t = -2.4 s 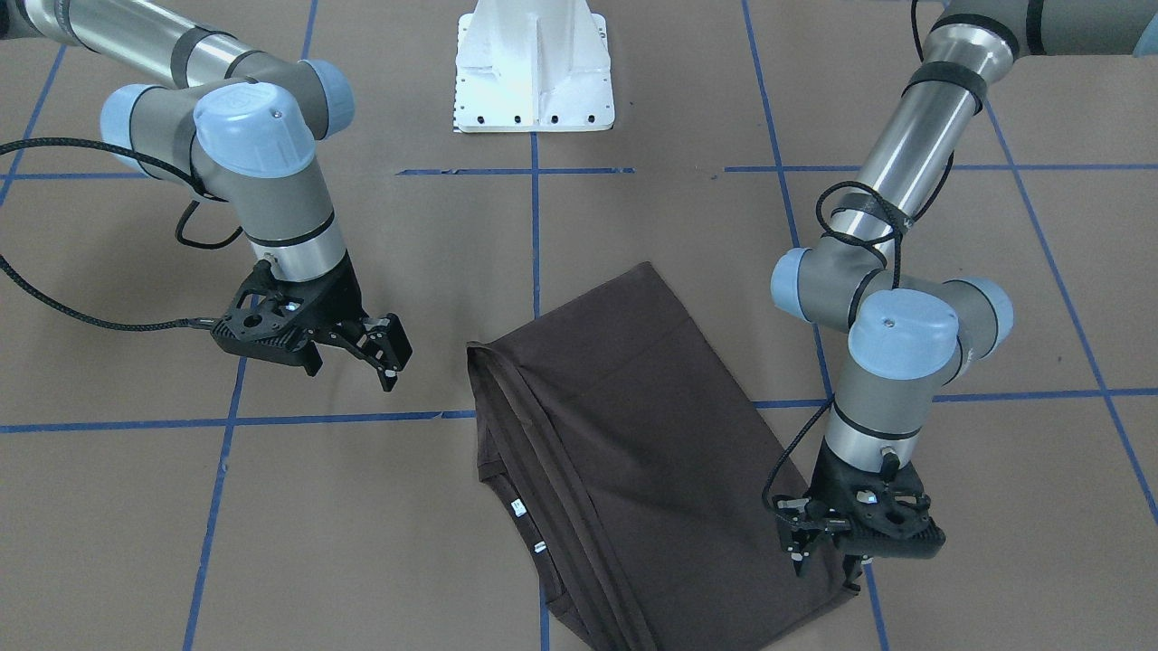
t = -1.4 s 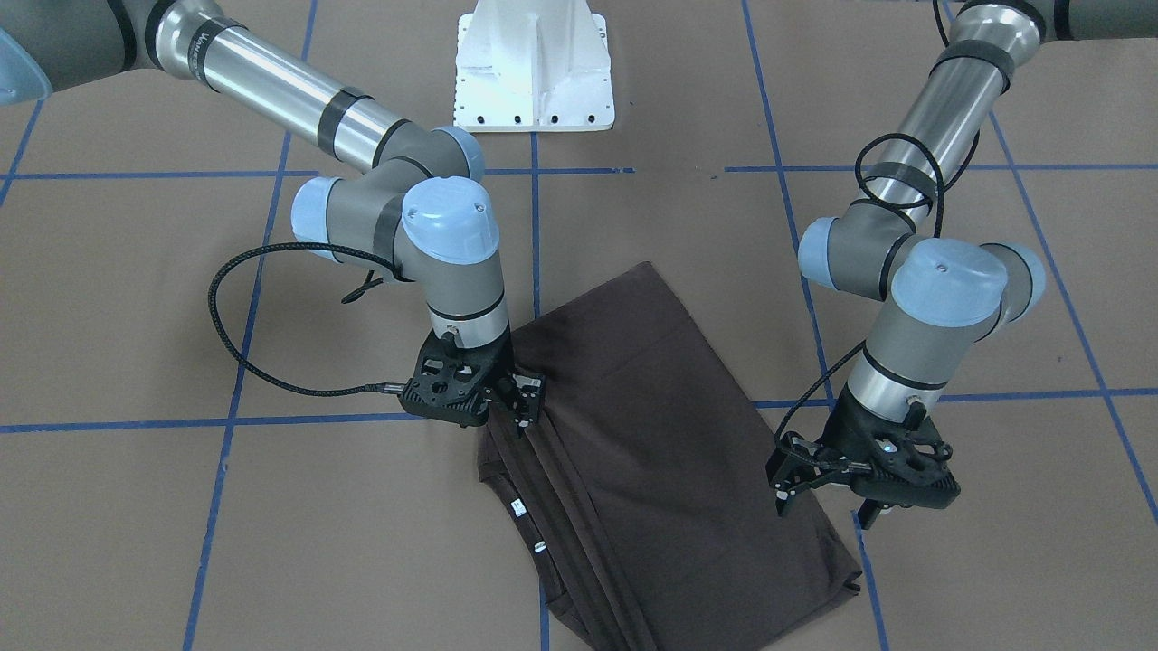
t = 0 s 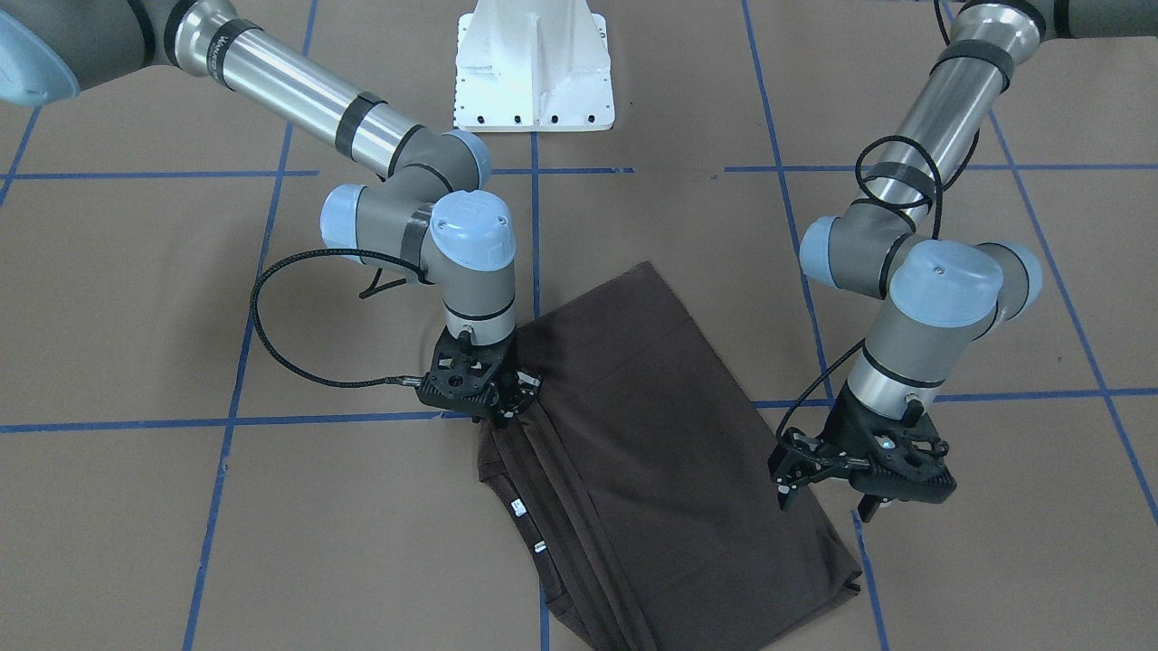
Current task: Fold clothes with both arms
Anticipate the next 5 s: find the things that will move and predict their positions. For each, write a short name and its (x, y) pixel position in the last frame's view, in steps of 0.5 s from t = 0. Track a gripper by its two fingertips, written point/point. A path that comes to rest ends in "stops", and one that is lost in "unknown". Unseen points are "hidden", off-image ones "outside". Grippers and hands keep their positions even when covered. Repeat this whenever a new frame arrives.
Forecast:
dark brown T-shirt: (650, 470) (650, 469) (620, 446) (561, 393) (536, 371) (536, 371) (536, 371) (533, 368) (529, 364) stops
robot's left gripper: (858, 516)/(784, 505) (859, 516)/(785, 504) (858, 516)/(783, 504) (841, 509)/(768, 496) (835, 507)/(762, 492) (839, 504)/(766, 490) (842, 502)/(769, 489) (843, 501)/(771, 488) (840, 500)/(768, 487) (835, 497)/(764, 484) (808, 477)/(737, 461)
robot's right gripper: (507, 425)/(476, 419) (497, 422)/(495, 422) (485, 383)/(483, 383) (444, 270)/(442, 270) (446, 245)/(432, 245) (481, 227)/(428, 237) (482, 225)/(446, 235) (463, 231)/(463, 231) (440, 232)/(440, 232) (417, 223)/(413, 224) (444, 210)/(398, 219)

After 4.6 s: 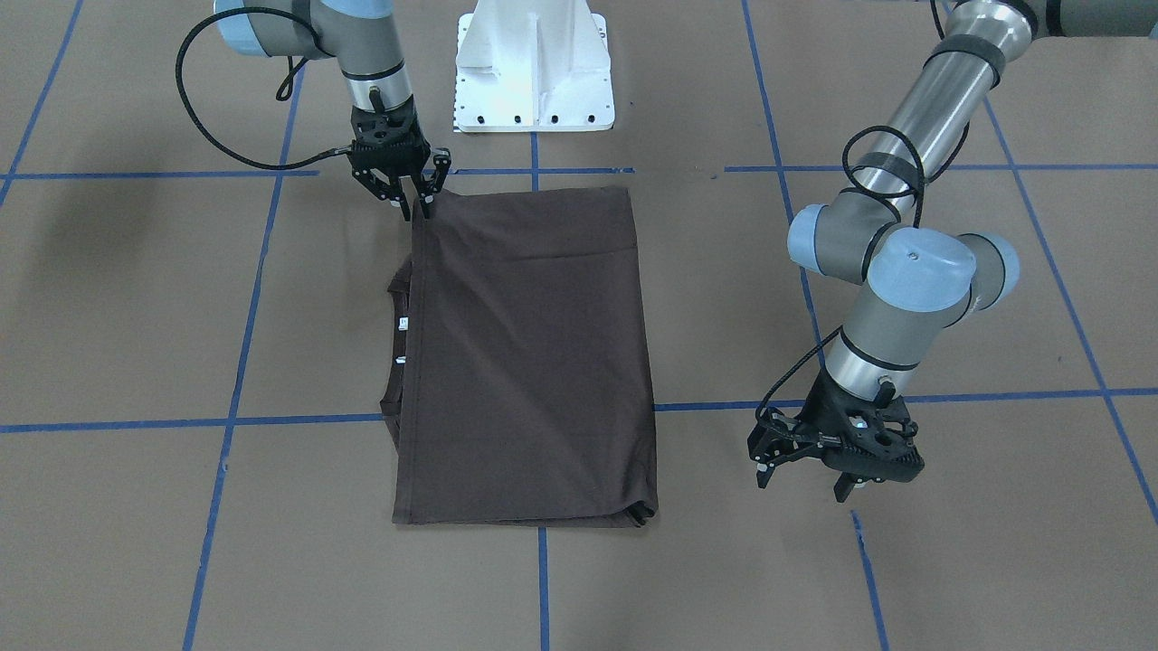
robot's left gripper: (833, 497)/(762, 483) (781, 448)/(713, 433) (695, 289)/(643, 278) (639, 230)/(611, 229) (640, 218)/(613, 218) (634, 208)/(608, 207) (626, 203)/(603, 202) (611, 202)/(610, 202) (606, 200)/(606, 200) stops
robot's right gripper: (425, 219)/(412, 221) (444, 206)/(389, 218) (429, 190)/(371, 204) (427, 190)/(369, 204) (425, 192)/(366, 205) (424, 194)/(365, 207) (422, 196)/(364, 208) (422, 207)/(365, 215) (460, 210)/(414, 200) stops

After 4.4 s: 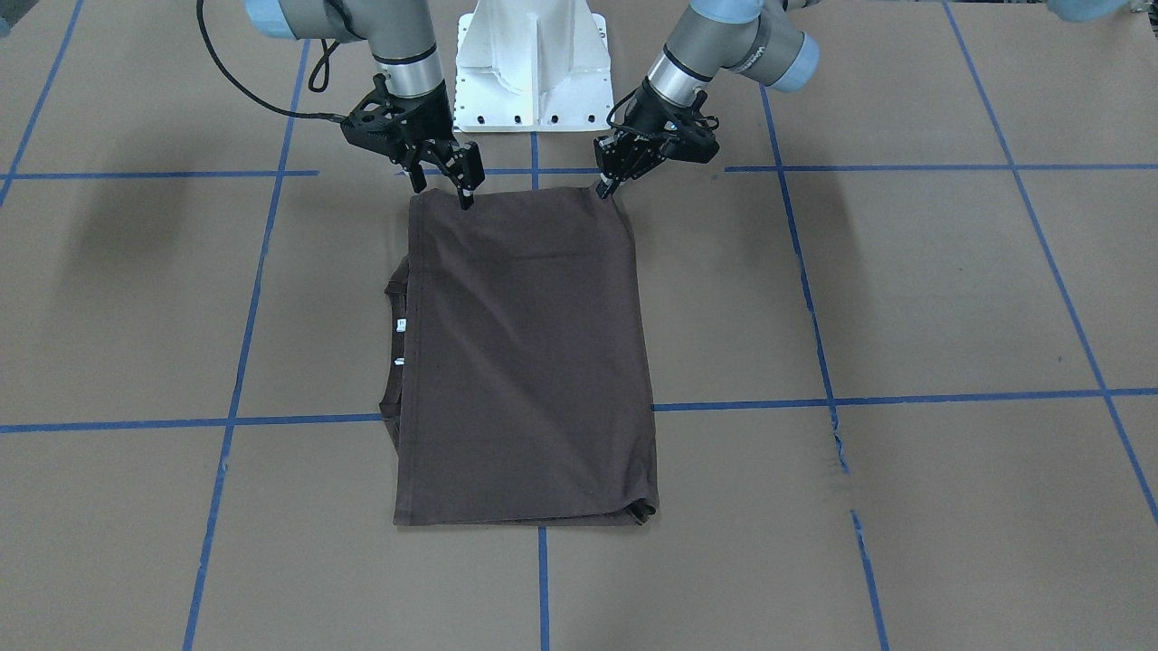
dark brown T-shirt: (525, 360) (525, 360) (525, 360) (525, 360) (526, 360) (529, 332) (532, 296) (534, 277) (536, 308) (538, 331) (539, 336)
robot's left gripper: (601, 198)/(600, 198) (599, 197)/(599, 197) (600, 197)/(599, 197) (600, 197)/(600, 197) (598, 193)/(597, 193) (593, 127)/(592, 127) (604, 84)/(603, 84) (605, 132)/(604, 132) (623, 209)/(623, 209) (643, 298)/(642, 298) (656, 350)/(655, 350)
robot's right gripper: (467, 209)/(424, 194) (463, 218)/(422, 202) (465, 219)/(426, 204) (460, 220)/(447, 214) (454, 221)/(452, 220) (453, 178)/(450, 177) (447, 124)/(444, 124) (452, 187)/(450, 185) (464, 251)/(462, 249) (470, 286)/(467, 285) (484, 329)/(481, 327)

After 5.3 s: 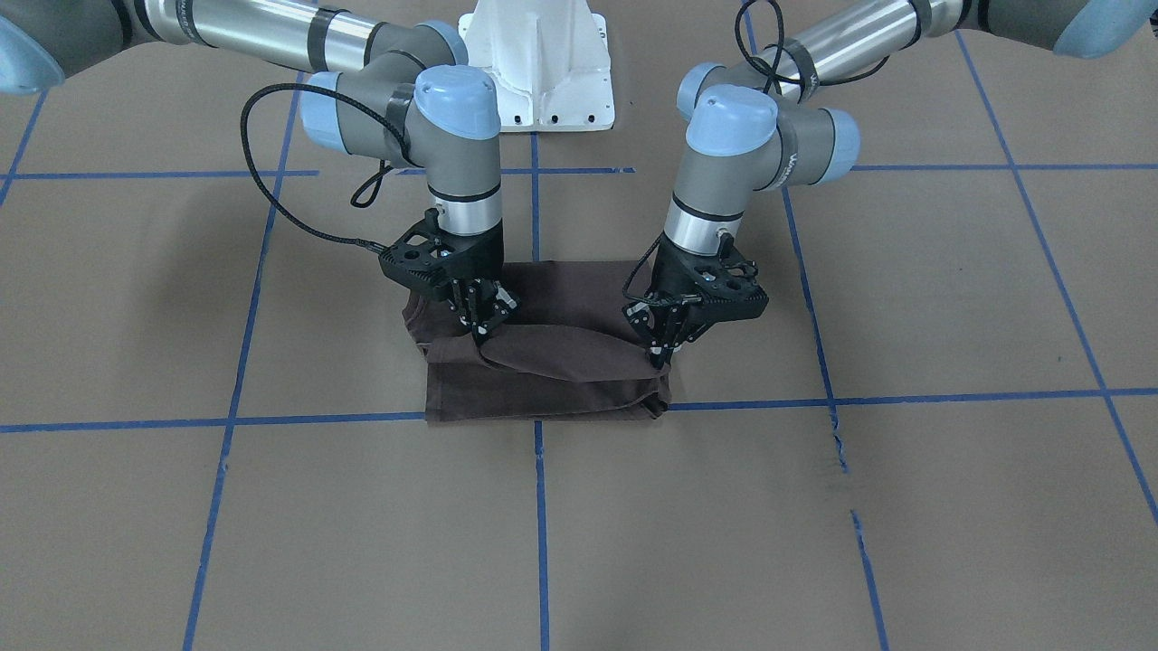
robot's left gripper: (659, 367)/(658, 367) (680, 371)/(645, 371) (704, 359)/(640, 354) (704, 358)/(640, 353) (704, 358)/(640, 353) (703, 358)/(639, 352) (693, 354)/(630, 349) (668, 355)/(606, 350) (678, 396)/(616, 397) (741, 458)/(674, 465) (739, 458)/(670, 460)
robot's right gripper: (480, 344)/(477, 343) (488, 354)/(459, 342) (521, 330)/(461, 316) (531, 311)/(470, 307) (513, 349)/(450, 344) (469, 434)/(401, 423) (429, 491)/(354, 478) (434, 483)/(357, 472) (433, 482)/(356, 471) (426, 481)/(351, 470) (419, 460)/(344, 451)

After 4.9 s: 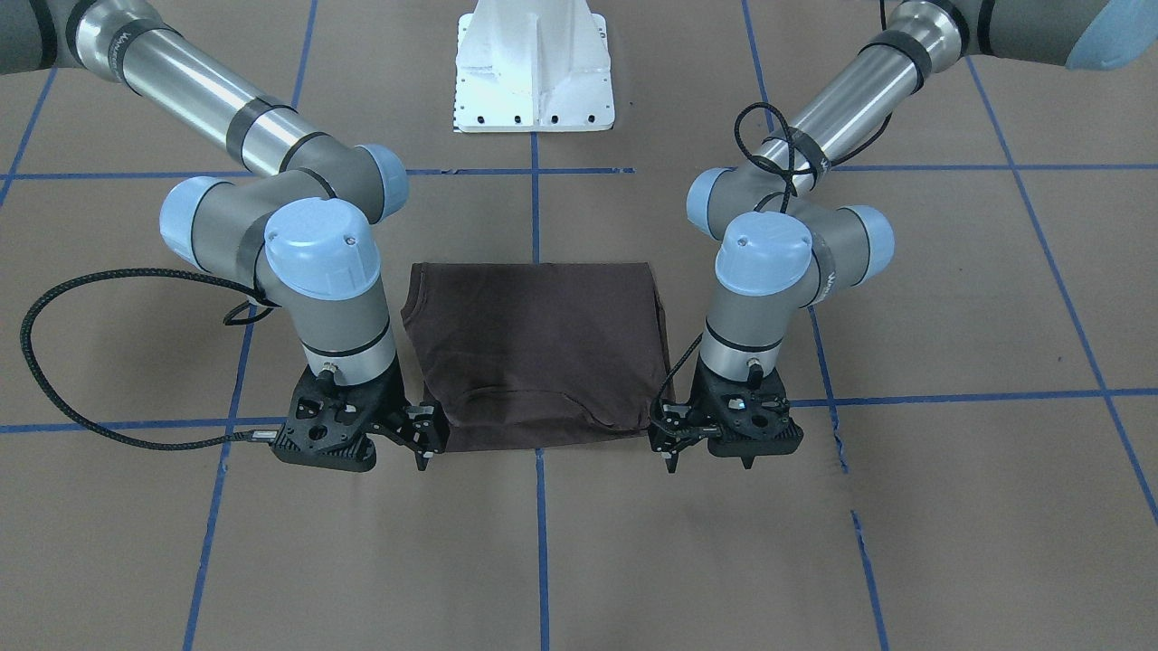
robot's left gripper: (743, 464)/(675, 468) (769, 388)/(697, 378) (969, 286)/(884, 267) outside/(1093, 218) outside/(1146, 208) outside/(1144, 180) outside/(1148, 179) outside/(1154, 178) outside outside/(1149, 178) outside/(1133, 174)
robot's right gripper: (421, 467)/(346, 457) (334, 430)/(255, 431) (70, 364)/outside outside outside outside outside stops

